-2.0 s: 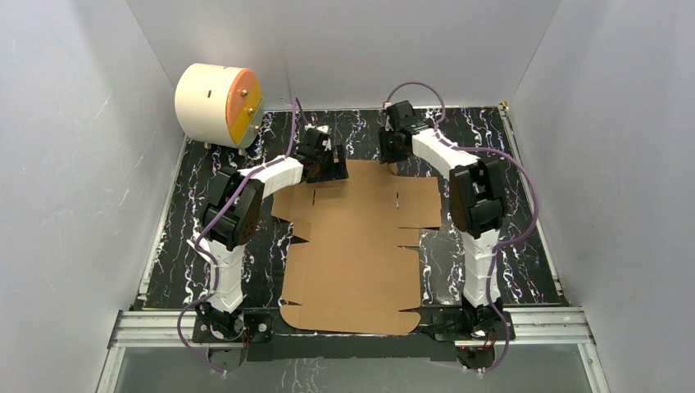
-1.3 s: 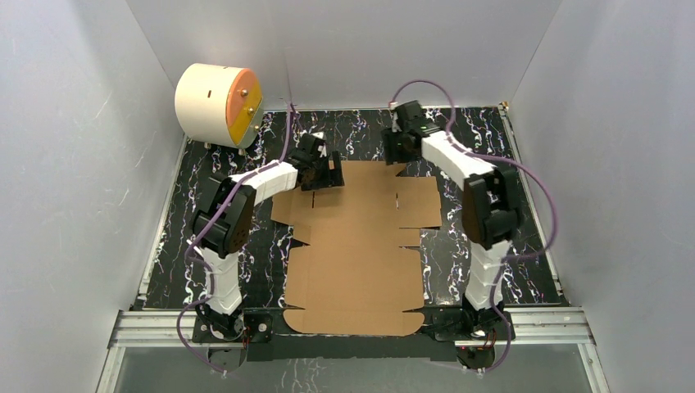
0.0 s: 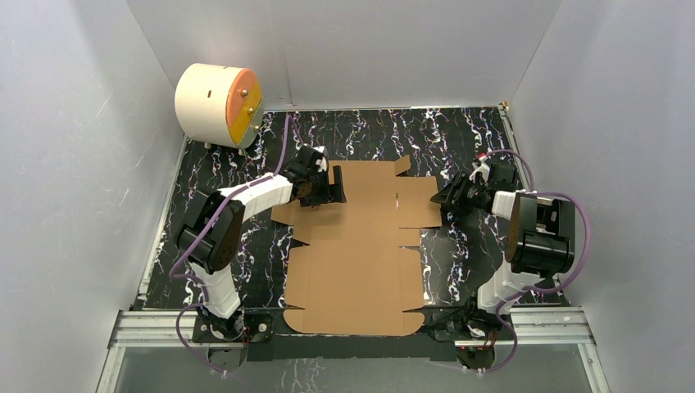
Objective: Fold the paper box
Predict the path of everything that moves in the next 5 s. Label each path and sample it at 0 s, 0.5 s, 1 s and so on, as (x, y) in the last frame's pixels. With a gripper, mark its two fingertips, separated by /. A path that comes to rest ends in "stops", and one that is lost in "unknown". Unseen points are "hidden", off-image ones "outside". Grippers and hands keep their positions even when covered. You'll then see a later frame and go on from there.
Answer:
robot's left gripper: (321, 204)/(345, 201) (319, 206)/(342, 204) (321, 206)/(343, 202) (324, 205)/(346, 200) (325, 205)/(346, 200) (327, 204)/(347, 198) (327, 204)/(347, 198) (326, 207)/(346, 201) (321, 207)/(344, 202) (330, 216)/(354, 215) (331, 219)/(355, 219)
robot's right gripper: (432, 198)/(442, 205) (436, 199)/(436, 199) (429, 178)/(429, 178) (421, 177)/(421, 177) (415, 179)/(415, 179) (402, 174)/(402, 174) (386, 177)/(386, 177) (393, 176)/(395, 175) (412, 182)/(428, 178) (411, 214)/(436, 213) (409, 218)/(435, 220)

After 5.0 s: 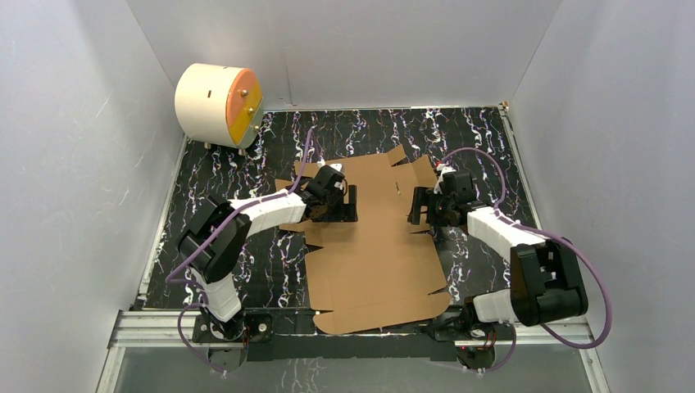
robot's right gripper: (409, 218)/(435, 220) (407, 220)/(433, 222) (405, 223)/(428, 225) (409, 220)/(425, 221) (395, 216)/(405, 215) (411, 216)/(425, 215) (421, 227)/(433, 230) (420, 227)/(425, 229) (415, 219)/(419, 219) (406, 220)/(409, 220) (406, 218)/(411, 218)

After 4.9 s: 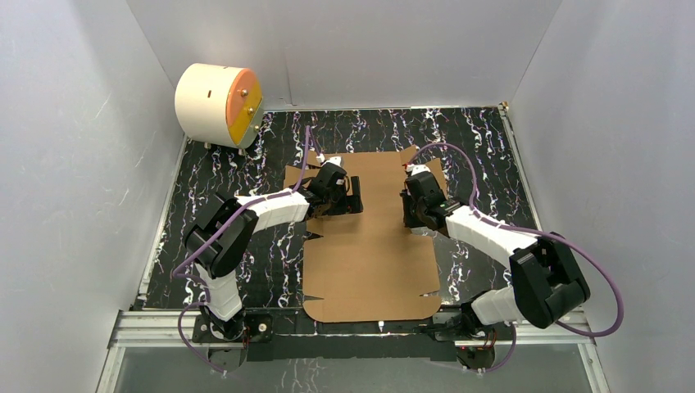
brown cardboard box blank: (367, 235) (366, 235) (365, 236) (365, 236) (365, 236) (365, 240) (365, 235) (367, 236) (366, 241) (357, 251) (357, 253)
robot's left gripper: (336, 211)/(362, 208) (321, 207)/(347, 203) (297, 168)/(322, 159) (296, 167)/(311, 160) (310, 163)/(315, 161) (312, 161)/(312, 161) (317, 150)/(318, 150) (321, 149)/(321, 149) (322, 154)/(322, 154) (318, 161)/(322, 161) (295, 166)/(310, 163)
robot's right gripper: (405, 219)/(410, 219) (411, 213)/(421, 212) (400, 201)/(423, 197) (380, 199)/(405, 190) (375, 201)/(398, 192) (366, 173)/(388, 158) (364, 156)/(379, 134) (368, 155)/(378, 134) (369, 153)/(370, 149) (367, 167)/(367, 167) (362, 177)/(362, 177)

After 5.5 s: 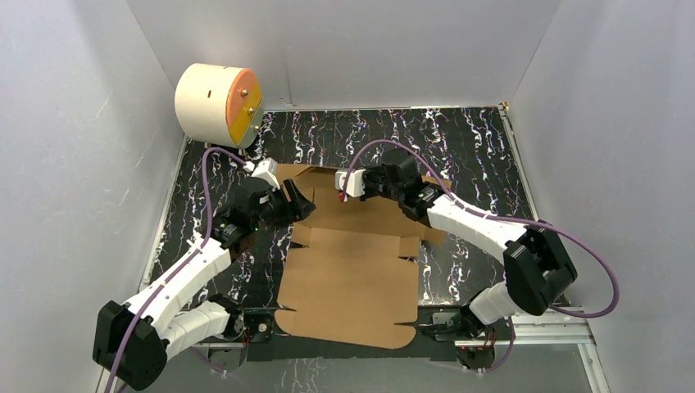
brown cardboard box blank: (357, 254) (355, 245) (354, 237) stops
robot's left gripper: (299, 209)/(313, 205) (306, 228)/(317, 225) (308, 241)/(313, 239) (309, 235)/(314, 233) (297, 230)/(305, 227) (271, 199)/(286, 191) (281, 184)/(292, 178) (297, 178)/(304, 175) (302, 180)/(309, 176) (287, 195)/(297, 190) (281, 210)/(295, 203)
robot's right gripper: (360, 170)/(360, 170) (360, 162)/(360, 162) (355, 166)/(355, 166) (352, 178)/(352, 178) (357, 183)/(357, 183) (359, 183)/(359, 183) (359, 184)/(359, 184) (357, 184)/(357, 184) (355, 184)/(355, 184) stops

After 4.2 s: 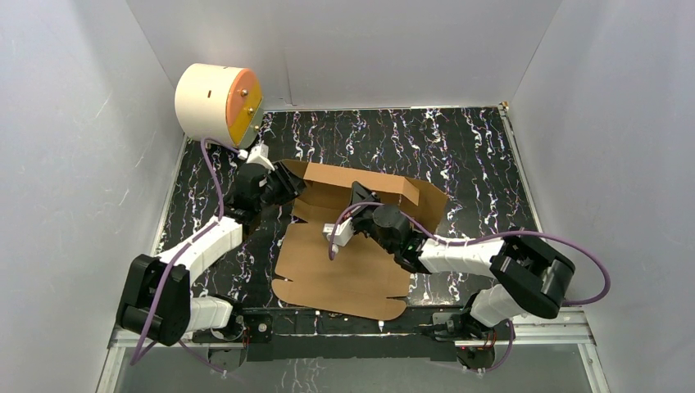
robot's left gripper: (300, 186)/(307, 182) (281, 202)/(293, 197) (284, 214)/(298, 207) (308, 210)/(316, 207) (309, 210)/(317, 208) (304, 208)/(314, 205) (297, 208)/(306, 205) (269, 201)/(282, 196) (242, 186)/(263, 181) (250, 176)/(268, 178) (267, 177)/(272, 179)

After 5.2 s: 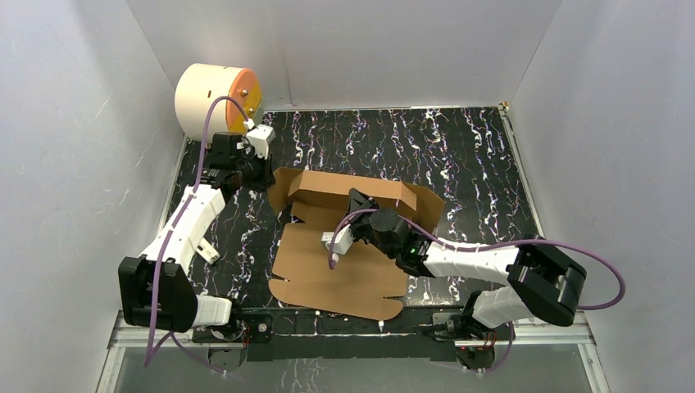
robot's left gripper: (272, 180)/(274, 180) (277, 184)/(278, 185) (291, 192)/(293, 192) (299, 197)/(302, 197) (299, 193)/(309, 191) (308, 192)/(318, 190) (304, 191)/(314, 190) (258, 176)/(272, 175) (233, 174)/(249, 171) (261, 175)/(276, 173) (275, 174)/(288, 174)

